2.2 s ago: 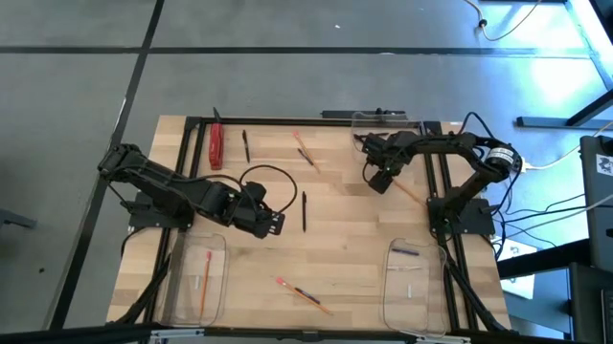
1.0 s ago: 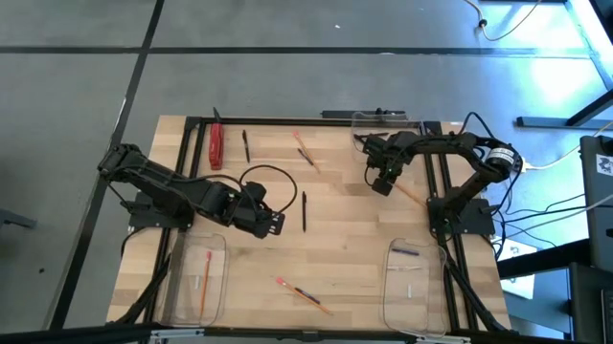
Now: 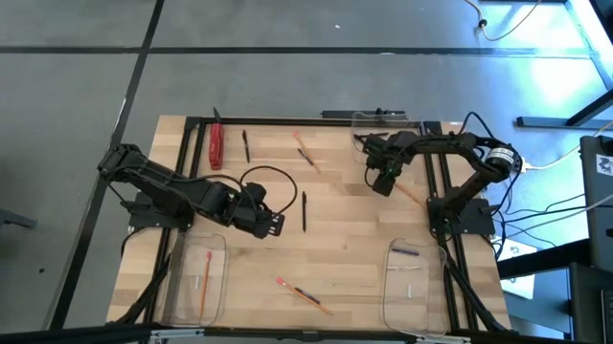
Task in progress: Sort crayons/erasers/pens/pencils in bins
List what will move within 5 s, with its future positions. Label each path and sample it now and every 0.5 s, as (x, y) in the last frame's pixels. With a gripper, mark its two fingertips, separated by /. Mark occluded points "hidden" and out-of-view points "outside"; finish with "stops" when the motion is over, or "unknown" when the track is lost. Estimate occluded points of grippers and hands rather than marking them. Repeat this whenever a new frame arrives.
orange pencil: (405, 190) (405, 190) (405, 190) (405, 190) (405, 190) (403, 189) (394, 190) (377, 191) (356, 190) (331, 189) (306, 188)
robot's left gripper: (267, 218)/(271, 219) (267, 218)/(272, 219) (268, 218)/(272, 220) (268, 218)/(272, 220) (268, 218)/(272, 220) (268, 218)/(272, 220) (268, 218)/(272, 220) (268, 218)/(272, 220) (269, 213)/(273, 216) (278, 194)/(282, 198) (290, 192)/(293, 197)
robot's right gripper: (385, 182)/(388, 176) (388, 182)/(391, 177) (387, 180)/(389, 177) (388, 179)/(388, 178) (391, 181)/(392, 179) (391, 177)/(392, 175) (373, 177)/(374, 175) (347, 177)/(347, 175) (339, 177)/(339, 175) (317, 176)/(318, 174) (295, 171)/(296, 169)

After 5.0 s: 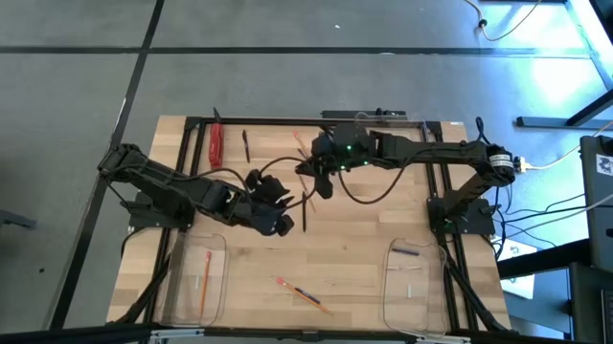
orange pencil: (306, 188) (299, 186) (298, 185) (298, 185) (297, 186) (297, 187) (294, 191) (291, 194) (252, 240) (218, 260) hidden
robot's left gripper: (290, 192)/(293, 197) (291, 183)/(294, 188) (290, 175)/(294, 179) (292, 175)/(296, 179) (295, 171)/(299, 176) (298, 174)/(298, 175) (299, 179)/(299, 179) (294, 189)/(295, 190) (258, 227)/(258, 227) (222, 256)/(222, 256) (210, 254)/(210, 254)
robot's right gripper: (295, 171)/(296, 169) (290, 165)/(290, 163) (289, 169)/(289, 166) (289, 169)/(289, 167) (289, 169)/(289, 167) (289, 169)/(289, 167) (290, 174)/(290, 170) (297, 188)/(295, 179) (317, 201)/(314, 191) (318, 211)/(314, 200) (318, 214)/(314, 203)

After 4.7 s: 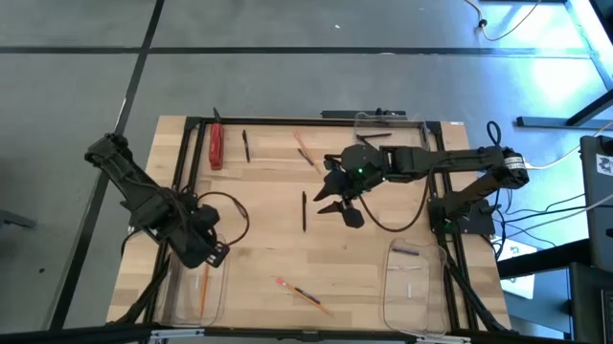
orange pencil: (205, 265) hidden hidden hidden hidden hidden hidden (194, 288) stops
robot's left gripper: (213, 250)/(213, 251) (210, 257)/(211, 258) (210, 268)/(211, 269) (211, 269)/(212, 269) (212, 269)/(213, 270) (212, 269)/(213, 270) (210, 268)/(215, 270) (212, 257)/(218, 260) (217, 243)/(222, 246) (219, 241)/(224, 245) (231, 239)/(235, 244)
robot's right gripper: (318, 213)/(314, 202) (318, 214)/(314, 203) (318, 214)/(314, 203) (318, 214)/(314, 203) (320, 217)/(315, 206) (321, 220)/(316, 209) (321, 220)/(316, 209) (319, 215)/(317, 203) (312, 221)/(317, 212) (322, 273)/(320, 263) (316, 291)/(313, 281)

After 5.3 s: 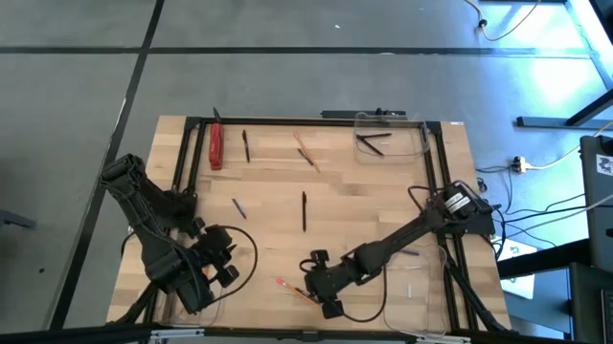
robot's left gripper: (232, 240)/(235, 245) (232, 239)/(235, 245) (232, 240)/(235, 245) (232, 239)/(235, 245) (233, 241)/(236, 247) (247, 264)/(249, 271) stops
robot's right gripper: (309, 295)/(307, 284) (307, 297)/(306, 286) (307, 293)/(307, 283) (308, 283)/(308, 273) (310, 277)/(310, 271) (311, 274)/(311, 273) stops

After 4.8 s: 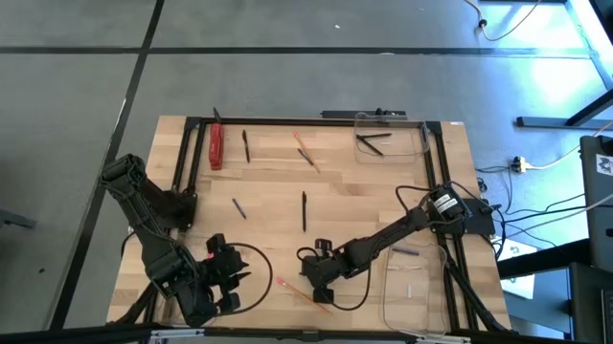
robot's right gripper: (311, 272)/(311, 270) (315, 269)/(315, 268) (320, 265)/(320, 264) (322, 264)/(322, 263) (319, 271)/(319, 263) (321, 257)/(324, 246) (326, 257)/(329, 247) (328, 255)/(329, 253) stops

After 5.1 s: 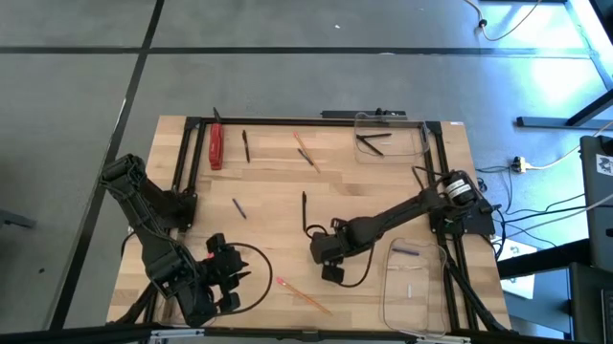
robot's left gripper: (248, 266)/(249, 272) (248, 265)/(250, 271) (264, 262)/(265, 269) (275, 260)/(276, 267) (275, 262)/(276, 269) (275, 263)/(275, 270) (274, 264)/(275, 271) (274, 264)/(275, 271) (274, 265)/(274, 272) (282, 282)/(282, 288) (283, 286)/(281, 292)
robot's right gripper: (327, 254)/(327, 252) (339, 256)/(339, 254) (387, 262)/(387, 260) (410, 276)/(411, 274) (405, 276)/(406, 274) (404, 275)/(405, 273) (403, 279)/(406, 273) (404, 286)/(407, 279) (377, 279)/(379, 272) stops

